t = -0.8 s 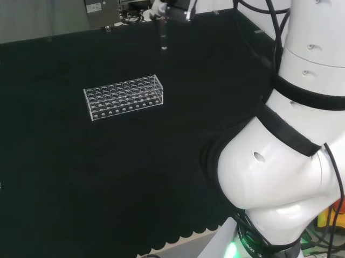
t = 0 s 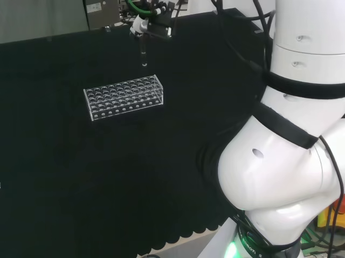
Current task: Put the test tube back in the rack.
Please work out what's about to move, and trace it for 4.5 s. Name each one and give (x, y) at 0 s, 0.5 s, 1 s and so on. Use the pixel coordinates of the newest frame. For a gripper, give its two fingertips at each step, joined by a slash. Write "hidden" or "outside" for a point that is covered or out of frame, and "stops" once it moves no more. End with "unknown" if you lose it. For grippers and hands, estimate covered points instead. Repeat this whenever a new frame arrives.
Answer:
clear test tube: (143, 50) (140, 55) (137, 60) (136, 65) (139, 69) (139, 74) (139, 80) (139, 85) (139, 81) (139, 75)
robot gripper: (139, 37)/(145, 36) (135, 42)/(142, 41) (132, 47)/(138, 46) (132, 52)/(138, 51) (135, 57)/(141, 56) (135, 62)/(142, 60) (135, 68)/(142, 67) (135, 74)/(141, 73) (129, 67)/(143, 65) (125, 58)/(144, 55)

